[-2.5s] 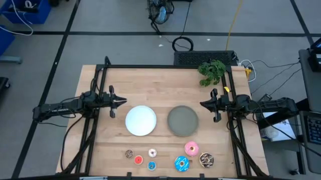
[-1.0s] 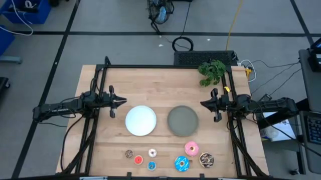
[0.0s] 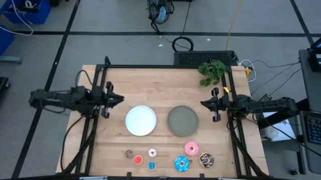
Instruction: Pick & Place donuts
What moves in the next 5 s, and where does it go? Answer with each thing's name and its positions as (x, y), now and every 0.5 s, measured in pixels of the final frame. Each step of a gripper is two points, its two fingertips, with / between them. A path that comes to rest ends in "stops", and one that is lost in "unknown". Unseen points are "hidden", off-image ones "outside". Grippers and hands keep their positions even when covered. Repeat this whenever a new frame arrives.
robot's left gripper: (126, 98)/(125, 99) (126, 107)/(126, 109) (122, 128)/(123, 130) (127, 140)/(128, 148) (129, 149)/(129, 157) (130, 147)/(130, 156) (130, 147)/(130, 156) (129, 146)/(129, 155) (130, 150)/(130, 153) (130, 153)/(130, 153) (130, 140)/(130, 140)

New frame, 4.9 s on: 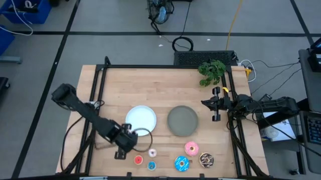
small chocolate donut: hidden (135, 122) hidden hidden (144, 114) stops
robot's left gripper: (131, 145)/(130, 145) (136, 120)/(136, 120) (142, 112)/(142, 113) (143, 111)/(144, 113) (143, 109)/(144, 116) (137, 125)/(137, 125) (137, 142)/(137, 143) (148, 148)/(148, 149) (155, 148)/(155, 148) (156, 146)/(156, 147) (156, 151)/(155, 153)

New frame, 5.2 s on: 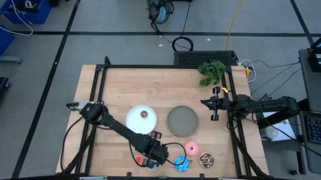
robot's left gripper: (157, 147)/(156, 153) (155, 146)/(152, 153) (155, 147)/(153, 154) (155, 150)/(153, 156) (153, 152)/(153, 153) (152, 145)/(151, 145) (146, 135)/(146, 136) (133, 112)/(133, 113) (138, 117)/(138, 118) (136, 119)/(136, 121) (132, 119)/(134, 123)

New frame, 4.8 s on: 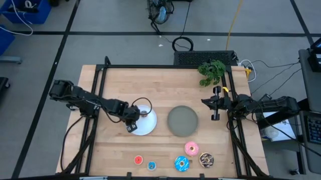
robot's left gripper: (133, 120)/(133, 122) (134, 117)/(136, 124) (135, 121)/(135, 123) (136, 122)/(136, 122) (138, 122)/(138, 122) (142, 125)/(142, 126) (140, 137)/(140, 138) (140, 140)/(140, 142) (138, 144)/(138, 144) (141, 140)/(141, 141) (144, 145)/(144, 147)

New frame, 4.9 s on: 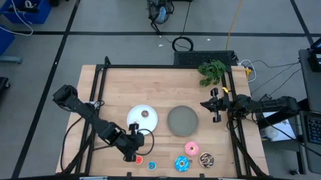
small red donut: (138, 160) (138, 160) hidden hidden hidden hidden hidden (130, 138) hidden (155, 118) (154, 118)
robot's left gripper: (144, 144)/(144, 145) (145, 153)/(144, 154) (140, 155)/(139, 163) (141, 154)/(139, 161) (141, 156)/(140, 163) (139, 160)/(138, 160) (135, 150)/(135, 151) (132, 136)/(131, 136) (142, 128)/(142, 129) (152, 117)/(152, 117) (153, 116)/(153, 117)

